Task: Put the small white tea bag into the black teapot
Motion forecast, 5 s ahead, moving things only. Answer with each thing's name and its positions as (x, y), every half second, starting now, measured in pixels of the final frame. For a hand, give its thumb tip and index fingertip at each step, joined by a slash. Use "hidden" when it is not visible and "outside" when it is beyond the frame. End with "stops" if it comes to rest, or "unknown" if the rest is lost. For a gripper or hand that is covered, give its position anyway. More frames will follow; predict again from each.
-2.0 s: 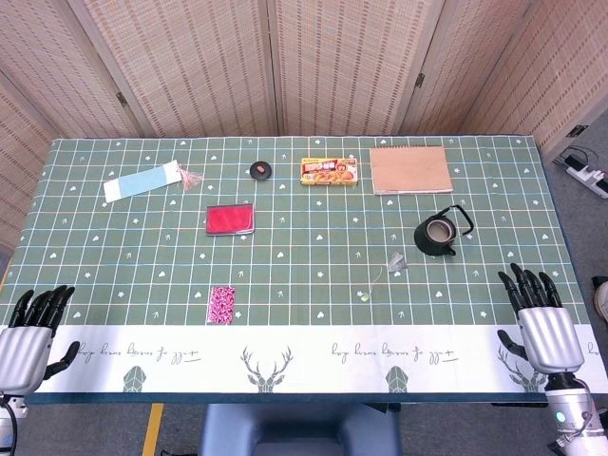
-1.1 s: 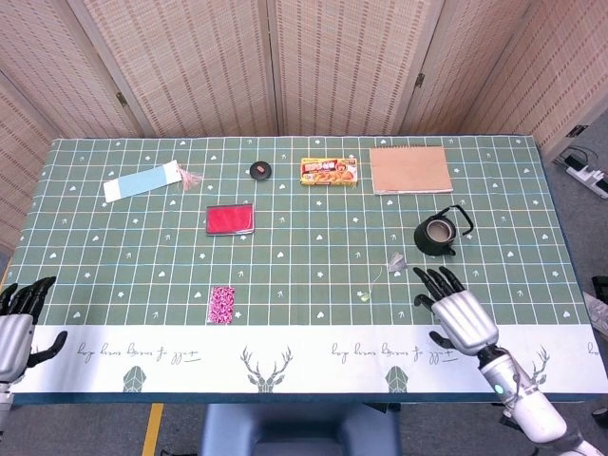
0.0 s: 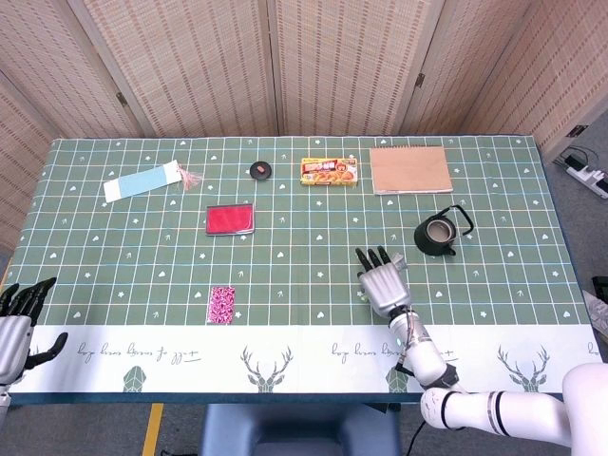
small white tea bag: (396, 263) (396, 263) (396, 263) (396, 263) (396, 263) (396, 263) hidden (360, 285) (396, 259) (440, 216) (406, 237)
left robot hand: (66, 334)/(55, 279) (64, 334)/(54, 279) (64, 333)/(54, 279) (63, 333)/(54, 279) (61, 332)/(53, 279) (60, 331)/(51, 279) (59, 330)/(50, 278) (59, 328)/(51, 276) (58, 325)/(51, 274) (50, 320)/(41, 269) (46, 318)/(35, 267)
right robot hand: (369, 298)/(361, 281) (365, 298)/(359, 284) (364, 297)/(358, 286) (364, 297)/(359, 289) (364, 297)/(360, 291) (366, 293)/(361, 287) (378, 280)/(372, 271) (405, 258)/(400, 244) (442, 220)/(438, 208) (452, 204)/(452, 191) (451, 196)/(452, 185)

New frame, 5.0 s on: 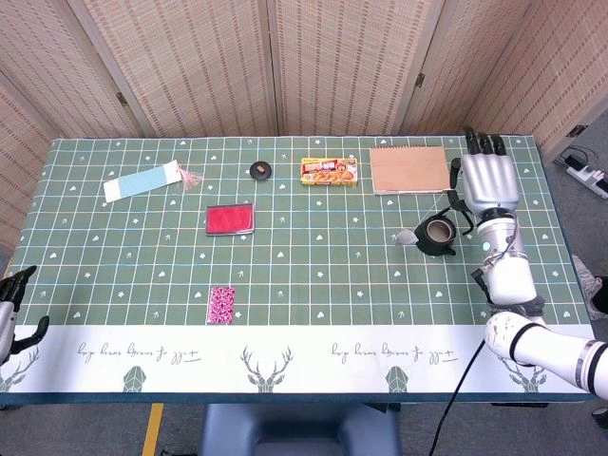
small white tea bag: (406, 237) (429, 229) (433, 229) (444, 228) (443, 234) (440, 231) stops
left robot hand: (46, 318)/(35, 267) (46, 317)/(37, 267) (47, 317)/(37, 267) (47, 316)/(38, 267) (49, 317)/(40, 267) (49, 315)/(39, 266) (49, 315)/(40, 266) (52, 318)/(43, 268) stops
right robot hand: (451, 196)/(452, 185) (457, 200)/(459, 189) (462, 201)/(464, 192) (472, 200)/(473, 192) (476, 204)/(478, 195) (480, 200)/(482, 192) (475, 209)/(477, 201) (476, 215)/(478, 207) (484, 233)/(486, 224) (491, 253)/(491, 242) (489, 268)/(480, 223)

